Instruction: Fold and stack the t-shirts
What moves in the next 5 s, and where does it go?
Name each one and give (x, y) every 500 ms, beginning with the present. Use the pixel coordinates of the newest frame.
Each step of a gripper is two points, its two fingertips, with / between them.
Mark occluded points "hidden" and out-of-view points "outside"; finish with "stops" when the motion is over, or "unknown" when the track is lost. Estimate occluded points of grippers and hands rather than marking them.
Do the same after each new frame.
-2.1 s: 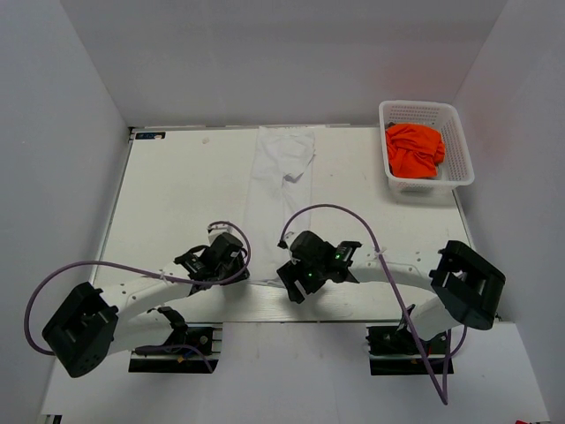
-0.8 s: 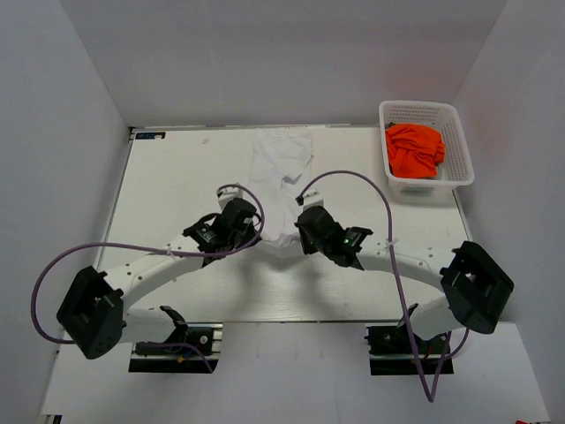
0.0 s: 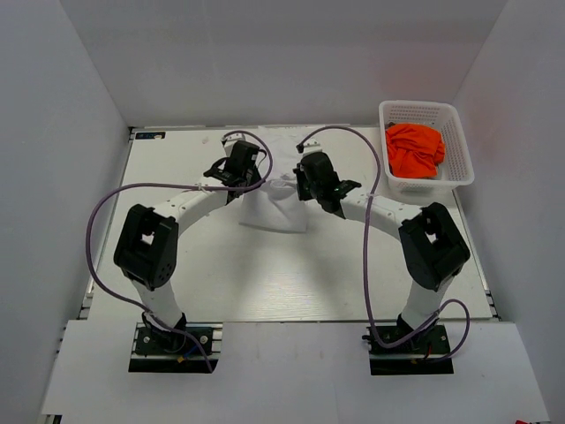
robot's left gripper: (256, 180)/(256, 180) (257, 173)/(257, 173) (236, 166)/(258, 155) (251, 179)/(273, 174) (263, 178)/(284, 174) (254, 149)/(277, 145) (227, 200)/(252, 194) (224, 213)/(247, 207) (235, 205)/(242, 203) (245, 209)/(245, 209) (249, 237)/(249, 237)
robot's right gripper: (301, 187)/(301, 187) (303, 178)/(303, 178) (294, 178)/(317, 175) (286, 200)/(307, 196) (276, 213)/(294, 208) (283, 216)/(301, 210) (285, 211)/(306, 209) (284, 221)/(304, 221) (283, 219)/(299, 219) (296, 218)/(296, 218) (303, 230)/(303, 230)

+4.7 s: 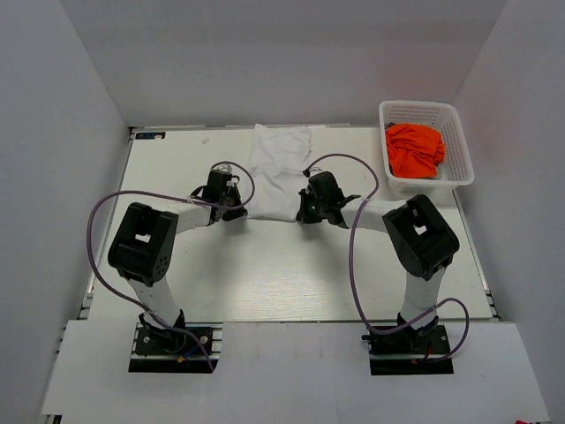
white t-shirt: (278, 174) (278, 204) (280, 214) (282, 217) (280, 211) (278, 202) (279, 201) (279, 201) (278, 200) (234, 178) (193, 161)
robot's left gripper: (246, 213)/(246, 213) (250, 236)/(250, 236) (245, 231)/(245, 231) (244, 208)/(244, 208) (246, 183)/(246, 183) (249, 169)/(249, 169) (235, 171)/(258, 162) (241, 188)/(261, 186) (254, 196)/(255, 196) (212, 167)/(212, 167) (163, 154)/(163, 154)
robot's right gripper: (298, 218)/(298, 218) (305, 232)/(305, 232) (314, 232)/(314, 232) (318, 214)/(318, 214) (315, 199)/(315, 199) (310, 182)/(310, 182) (307, 173)/(326, 176) (311, 186)/(332, 189) (317, 184)/(338, 186) (323, 185)/(346, 187) (319, 173)/(341, 174)

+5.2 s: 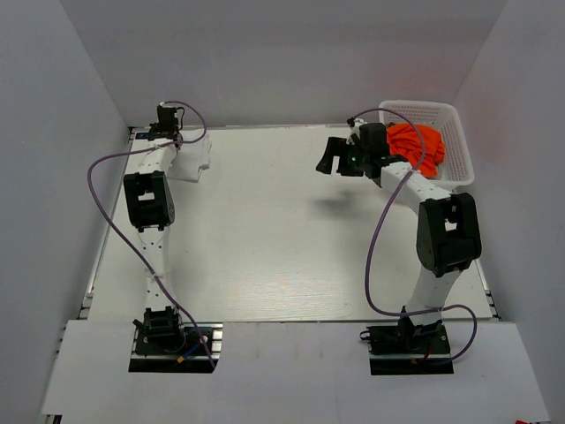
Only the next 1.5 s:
white t-shirt: (183, 157) (175, 154) (170, 151) (166, 149)
robot's left gripper: (154, 151)/(154, 151) (132, 138)/(152, 141) (138, 149)/(166, 142) (201, 210)/(226, 202)
robot's right gripper: (318, 168)/(339, 170) (315, 169)/(335, 170) (321, 180)/(341, 182) (336, 206)/(358, 209)

